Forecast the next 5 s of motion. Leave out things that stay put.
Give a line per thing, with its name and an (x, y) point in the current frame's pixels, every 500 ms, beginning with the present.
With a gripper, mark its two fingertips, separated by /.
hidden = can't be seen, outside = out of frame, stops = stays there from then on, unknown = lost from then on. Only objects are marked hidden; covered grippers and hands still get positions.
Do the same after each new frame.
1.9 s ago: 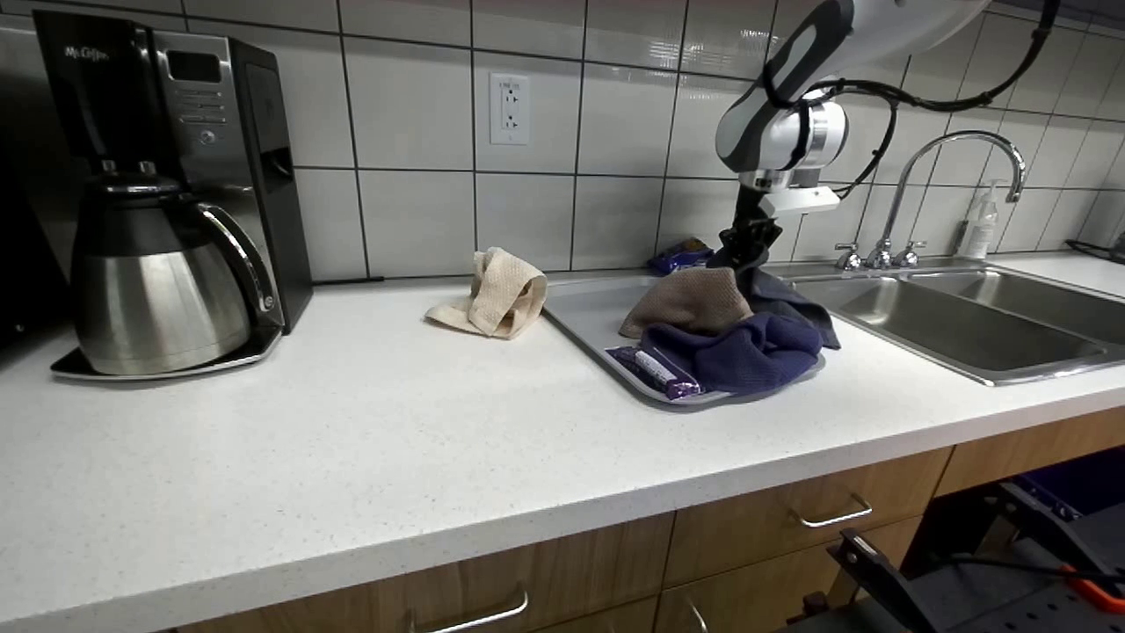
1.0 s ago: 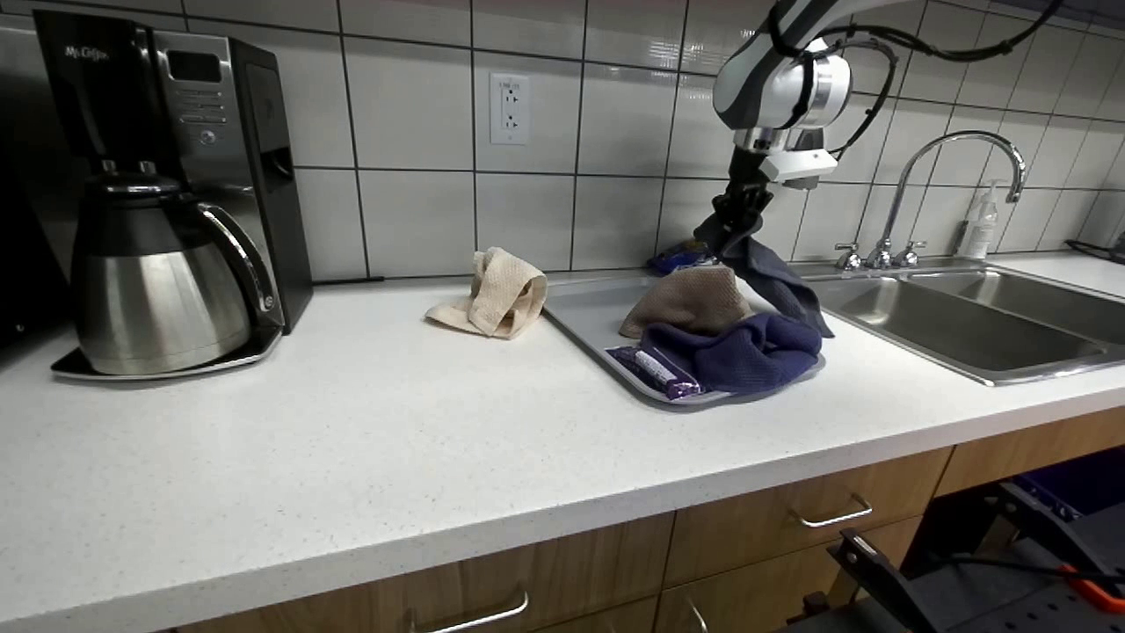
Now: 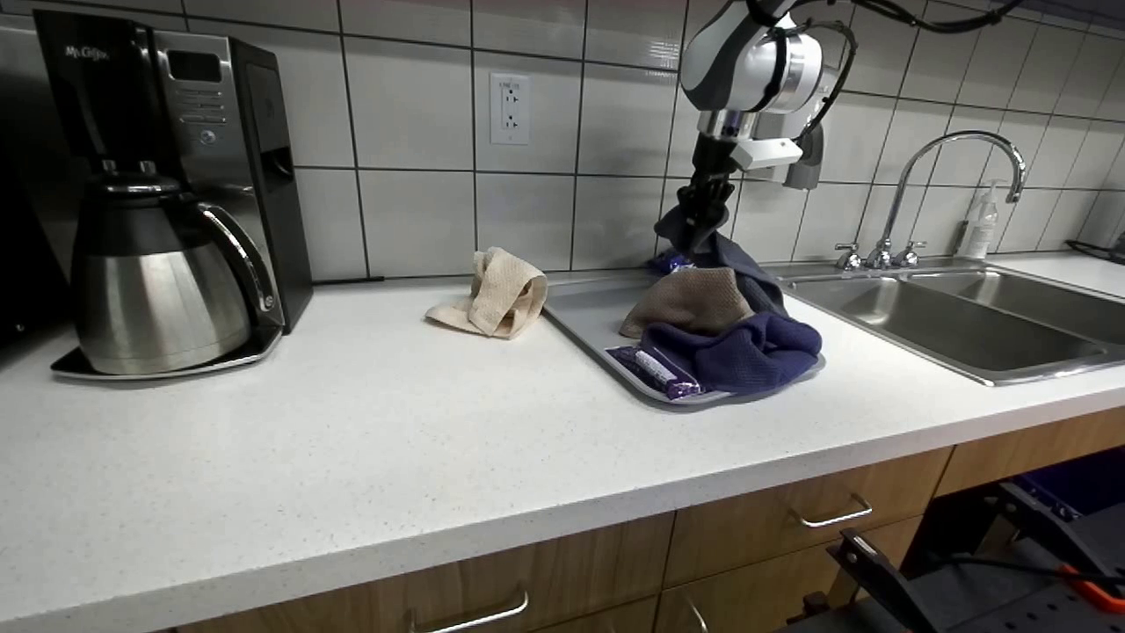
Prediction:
dark grey towel: (724, 269) (701, 263) (678, 264) (661, 267) (648, 269) (636, 272) (643, 273) (655, 277) (664, 288) stops
gripper: (696, 236)/(693, 237) (673, 237)/(670, 238) (652, 242)/(649, 243) (638, 250)/(636, 251) (626, 257)/(624, 259) (611, 260)/(609, 262) (622, 263)/(620, 264) (645, 268)/(643, 269) (663, 294)/(661, 296) (671, 290)/(657, 297) (679, 267)/(654, 280)

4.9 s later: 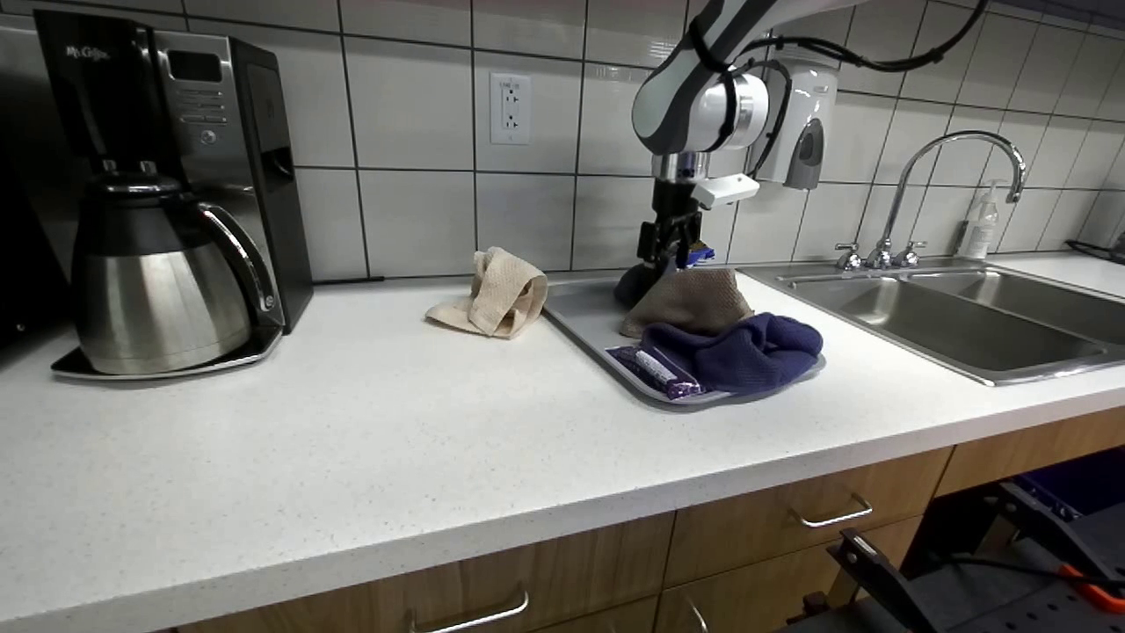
gripper: (679, 269)/(654, 282) (672, 255)/(647, 268) (663, 248)/(639, 260) (664, 250)/(639, 263) (664, 250)/(639, 263) (657, 242)/(633, 255) (632, 235)/(611, 249) (606, 235)/(589, 250) (585, 233)/(568, 247) (568, 236)/(552, 251) (564, 242)/(548, 257)

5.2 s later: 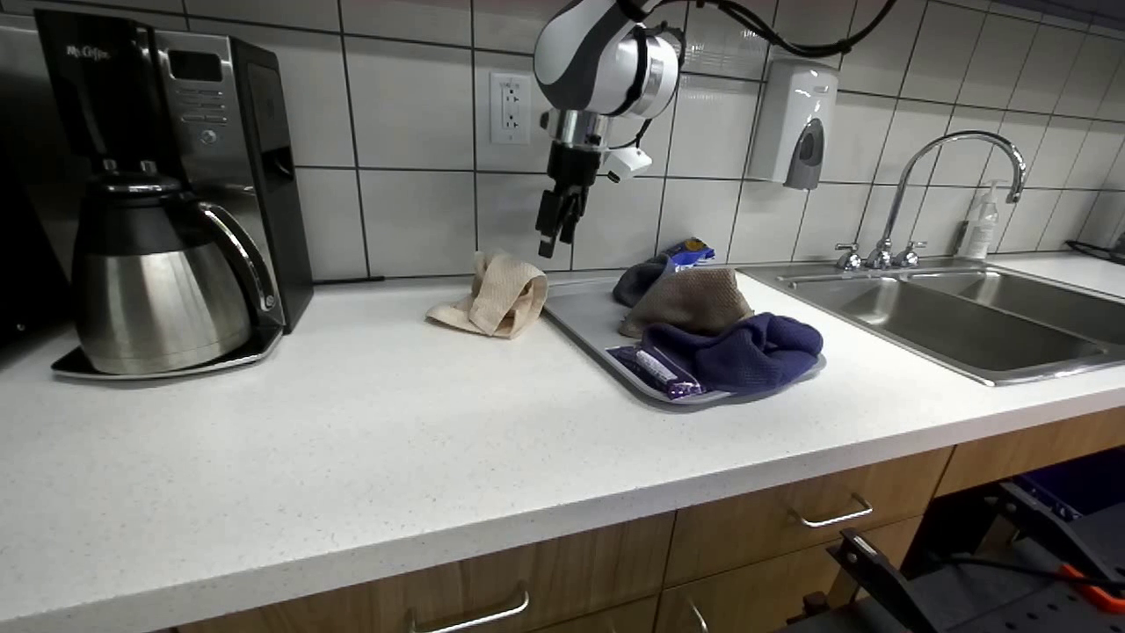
gripper: (564, 242)/(548, 257) (564, 242)/(548, 257) (555, 238)/(535, 254) (540, 232)/(517, 247) (520, 239)/(493, 254) (521, 245)/(491, 263) (527, 261)/(494, 278) (523, 272)/(490, 291) (517, 288)/(483, 307) (510, 294)/(485, 309) (498, 299)/(492, 303)

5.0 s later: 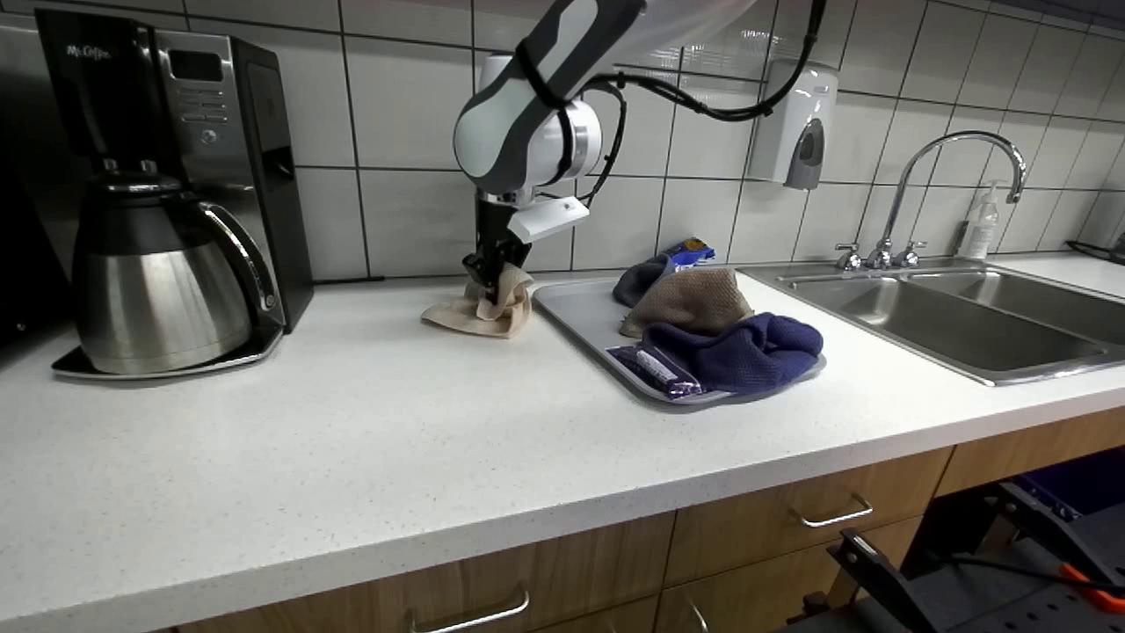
cream towel: (483, 304) (475, 294) (468, 283) (470, 273) (497, 266) (533, 259) (566, 248) (588, 265) (597, 278) (607, 291) (609, 299)
gripper: (498, 299)/(492, 303) (483, 286)/(479, 288) (467, 257)/(463, 259) (477, 243)/(473, 245) (497, 236)/(493, 238) (534, 229)/(531, 231) (562, 217)/(559, 219) (584, 231)/(581, 233) (605, 252)/(602, 254) (620, 284)/(616, 286) (620, 301)/(616, 303)

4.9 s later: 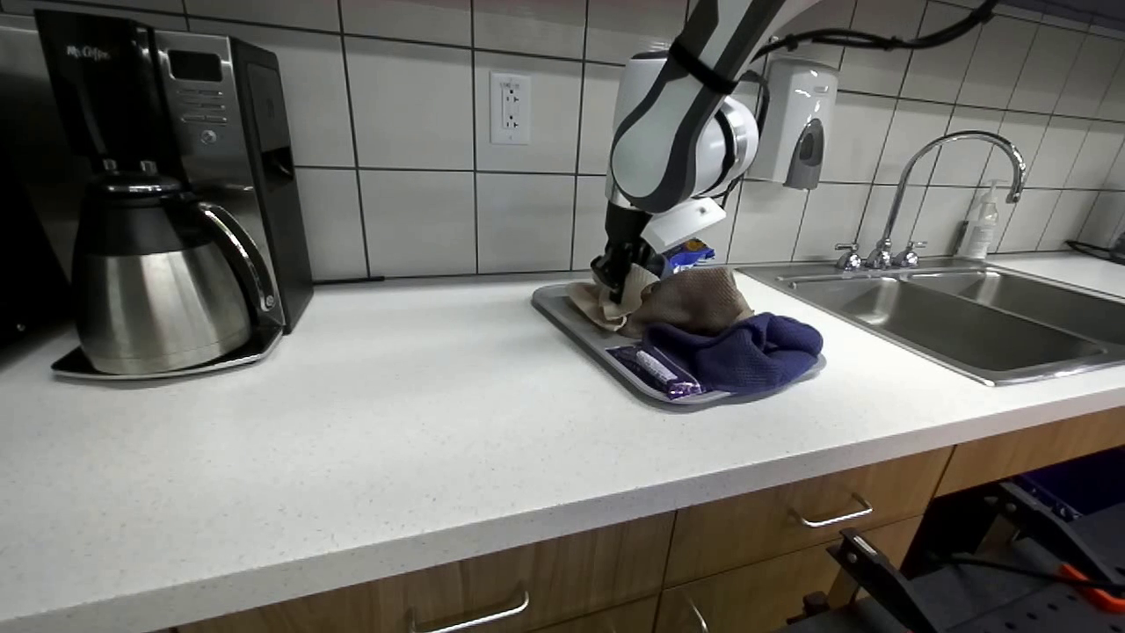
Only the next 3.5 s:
gripper: (620, 298)/(616, 301) (623, 292)/(606, 304) (626, 255)/(592, 276) (635, 233)/(598, 257) (648, 231)/(602, 257) (666, 246)/(614, 272) (689, 264)/(641, 287) (700, 264)/(655, 282)

